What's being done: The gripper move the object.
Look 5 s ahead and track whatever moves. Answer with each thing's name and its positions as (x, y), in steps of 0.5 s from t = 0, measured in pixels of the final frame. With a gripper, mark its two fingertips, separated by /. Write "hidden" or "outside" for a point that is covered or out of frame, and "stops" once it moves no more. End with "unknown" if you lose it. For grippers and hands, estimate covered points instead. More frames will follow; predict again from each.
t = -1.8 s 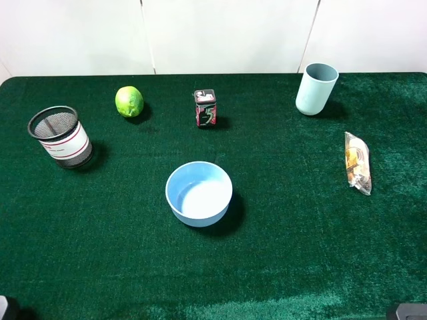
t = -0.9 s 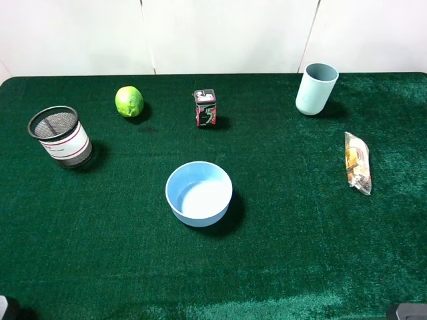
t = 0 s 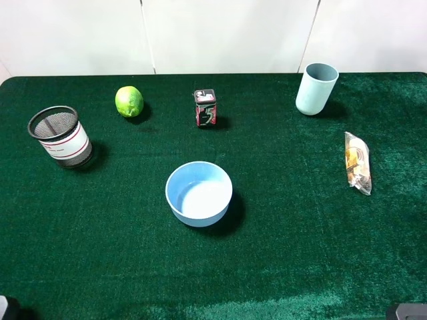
pale blue cup: (317, 89) (317, 89) (317, 89) (317, 89) (317, 89) (317, 89) (317, 89) (321, 87) (322, 86) (324, 80) (315, 74)
black robot gripper: outside (375, 37)/(426, 39) (359, 39)/(420, 41) (342, 48)/(394, 52) (329, 61)/(376, 65) (320, 76)/(363, 80) (318, 86)/(350, 90) (328, 88)/(339, 90) (332, 88)/(336, 89) (334, 81)/(338, 83) (325, 74)/(330, 75)

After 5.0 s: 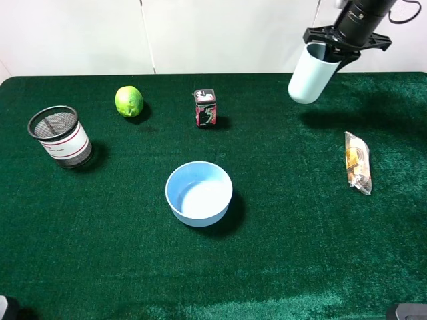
pale blue cup: (314, 73) (288, 70) (254, 84) (257, 116) (252, 139) (250, 149) (253, 152) (253, 154) stops
black robot gripper: (324, 73)/(329, 75) (298, 69)/(303, 70) (266, 81)/(271, 82) (269, 115)/(274, 115) (263, 139)/(268, 139) (260, 149)/(265, 150) (260, 152)/(271, 150) (256, 154)/(277, 147) (252, 155)/(284, 144) (273, 147)/(317, 130) (302, 136)/(358, 113)

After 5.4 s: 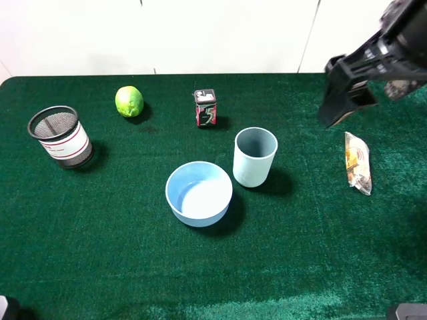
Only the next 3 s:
black robot gripper: (325, 127)/(391, 99) (362, 97)/(421, 69) outside outside outside outside outside

